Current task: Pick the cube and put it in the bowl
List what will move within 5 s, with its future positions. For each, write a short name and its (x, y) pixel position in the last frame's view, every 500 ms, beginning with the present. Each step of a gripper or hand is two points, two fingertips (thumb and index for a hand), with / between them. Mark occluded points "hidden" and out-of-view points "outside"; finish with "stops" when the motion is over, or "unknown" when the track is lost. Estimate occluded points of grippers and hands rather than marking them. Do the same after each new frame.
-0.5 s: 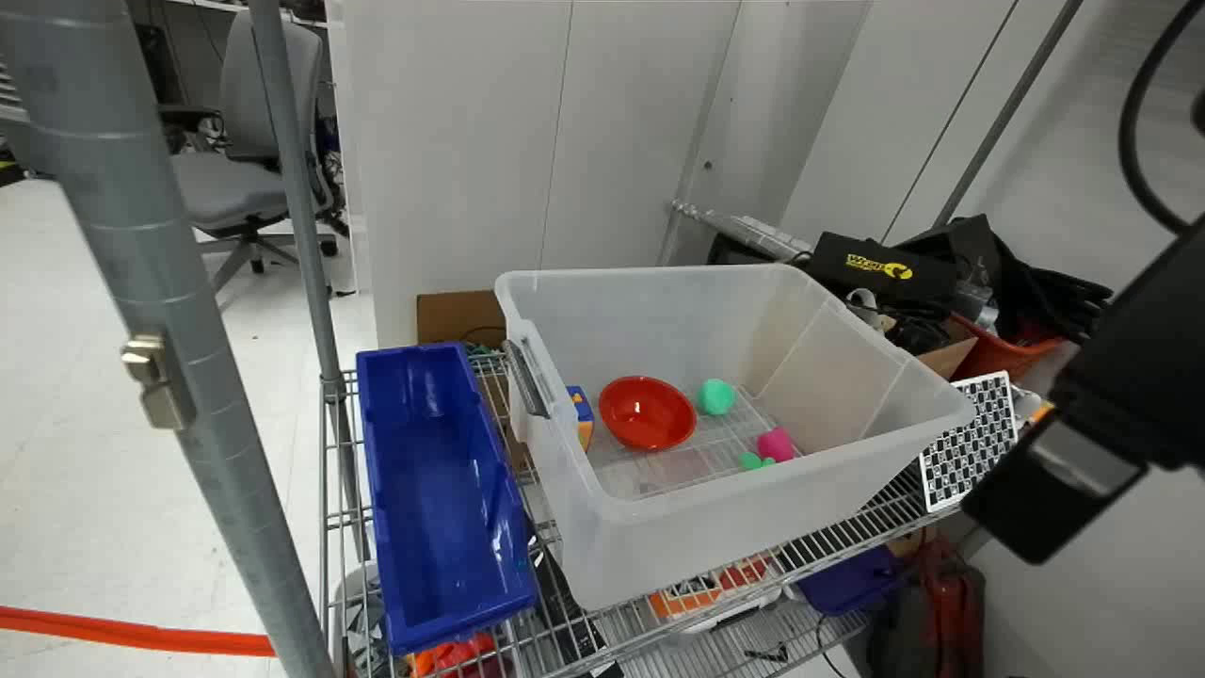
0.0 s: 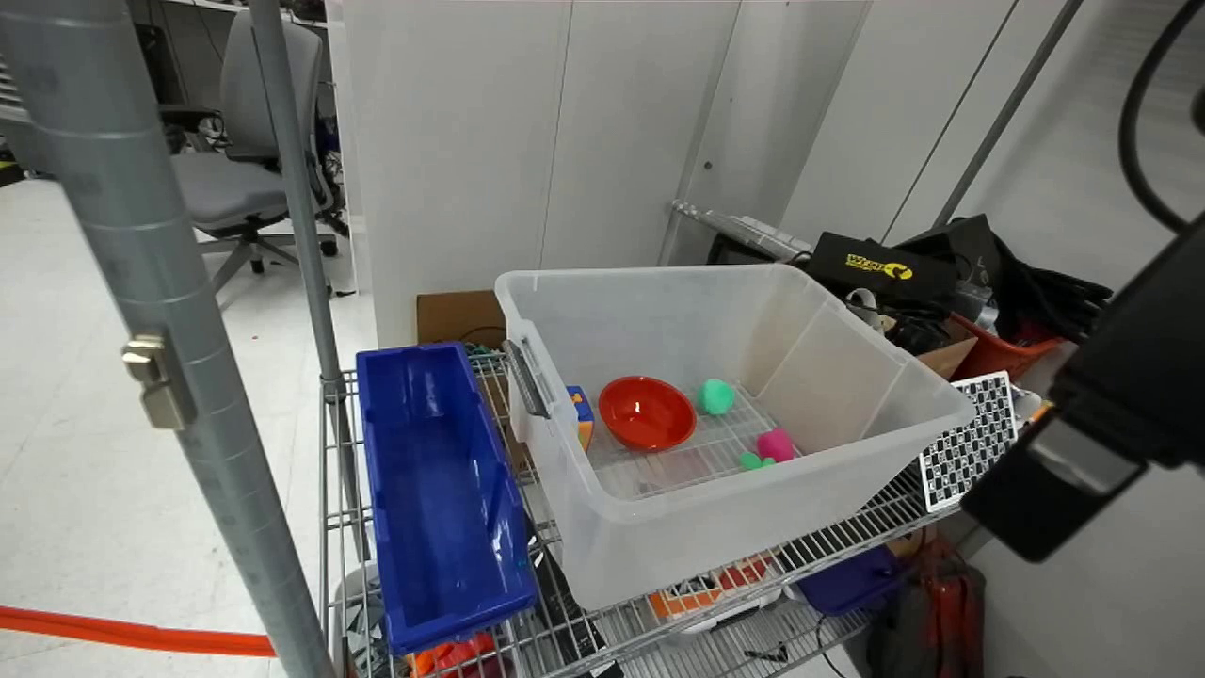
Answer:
human hand: outside outside outside outside (1182, 527)/(1133, 520) (1174, 574)/(1145, 559) outside outside outside outside outside
gripper: (1052, 466)/(997, 527) (991, 430)/(925, 475) (817, 338)/(739, 342) (735, 304)/(668, 296) (670, 311)/(613, 295) (636, 353)/(585, 334) (609, 398)/(558, 380) (601, 426)/(558, 412) (584, 425)/(567, 420) (578, 421)/(571, 419) (585, 387)/(579, 385)

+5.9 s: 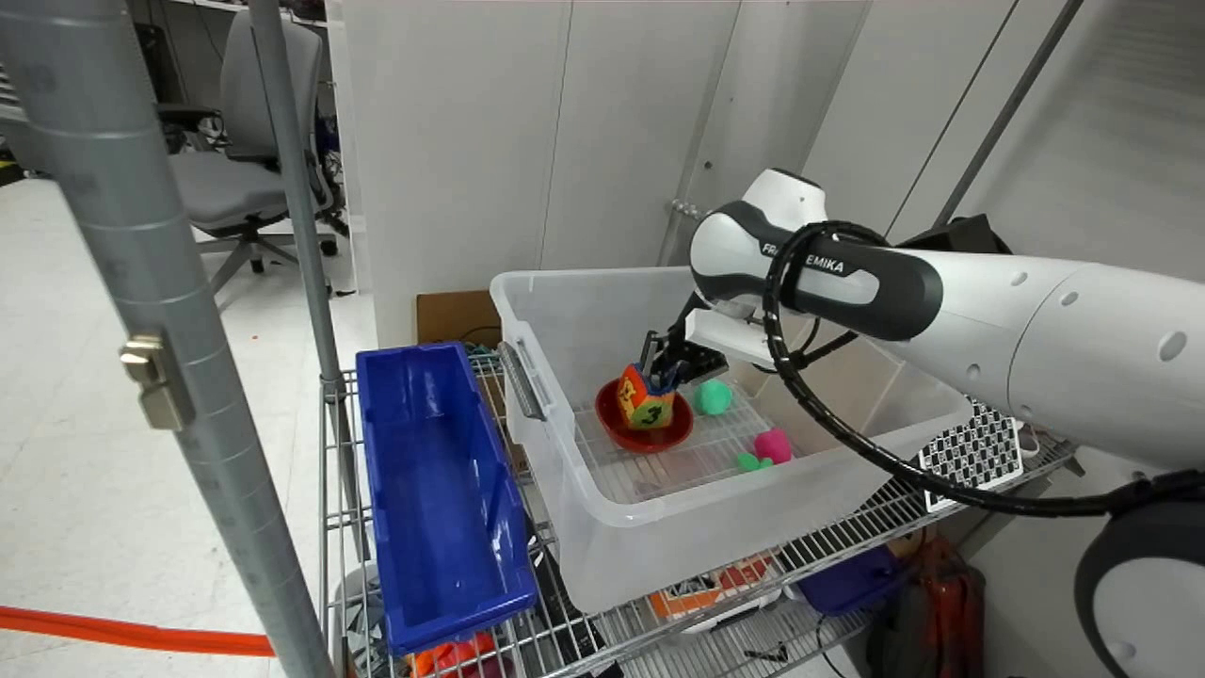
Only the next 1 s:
gripper: (666, 394)/(661, 392) (671, 418)/(652, 412) (698, 401)/(651, 389)

